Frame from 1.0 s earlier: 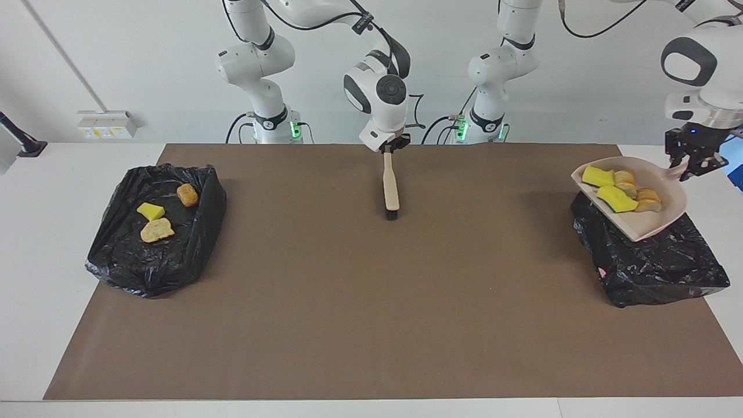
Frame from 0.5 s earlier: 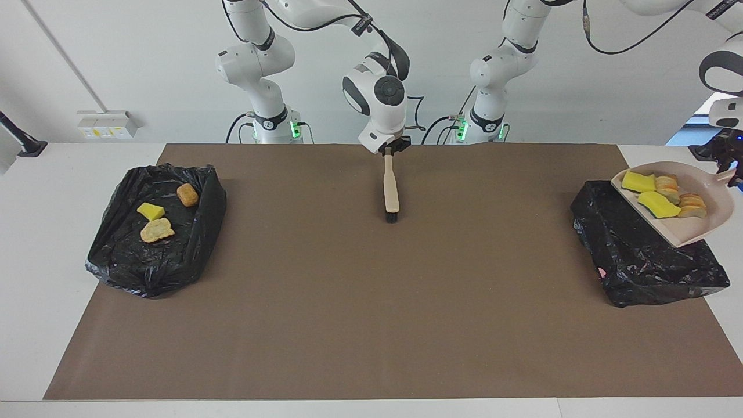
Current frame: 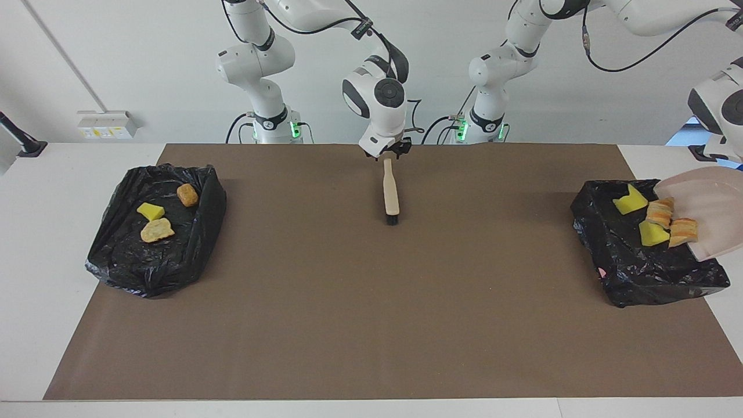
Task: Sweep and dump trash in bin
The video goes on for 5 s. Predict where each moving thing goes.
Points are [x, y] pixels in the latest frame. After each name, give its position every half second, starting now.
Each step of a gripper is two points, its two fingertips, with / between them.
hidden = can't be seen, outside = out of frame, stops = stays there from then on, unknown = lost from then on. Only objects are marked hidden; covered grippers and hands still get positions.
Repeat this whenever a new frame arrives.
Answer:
beige dustpan: [713, 209] [712, 194] [658, 203] [575, 233] [510, 254] [463, 278] [427, 299] [401, 310] [394, 308] stops
yellow sponge piece: [629, 201] [606, 188] stops
yellow sponge piece: [652, 233] [637, 225] [636, 224] hidden [636, 224] stops
bread piece: [659, 212] [616, 206] [613, 204] hidden [613, 204] stops
bread piece: [683, 231] [654, 237] stops
robot's left gripper: outside outside [713, 166]/[724, 175] [593, 195]/[605, 202] [478, 221]/[490, 224] [431, 251]/[443, 251] [403, 258]/[415, 258] [396, 265]/[408, 266] [390, 264]/[404, 265] [403, 248]/[439, 249] [514, 185]/[554, 185]
robot's right gripper: [377, 159]/[396, 158] [371, 170]/[400, 167] [336, 182]/[368, 180] [311, 179]/[345, 178] [259, 172]/[296, 172] [203, 161]/[243, 162] [162, 130]/[204, 132] [165, 130]/[206, 131] [166, 131]/[207, 132] [172, 131]/[214, 131] [196, 158]/[239, 159]

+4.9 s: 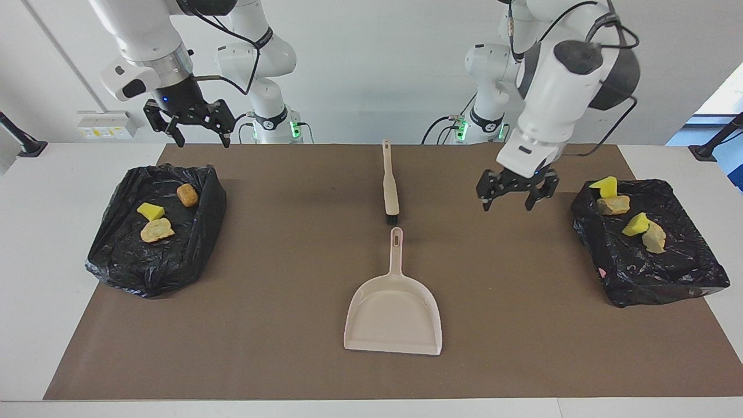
robot's left gripper: [484, 211]/[523, 210] [564, 132]/[607, 134] [585, 134]/[629, 136] stops
robot's right gripper: [182, 142]/[224, 142] [275, 218]/[314, 221] [371, 241]/[407, 243] [382, 253]/[416, 254] [388, 256]/[406, 257] [388, 257]/[399, 257] [385, 243]/[396, 243] [384, 243]/[396, 243] [386, 248]/[397, 248] [387, 248]/[399, 248] [366, 246]/[401, 246]

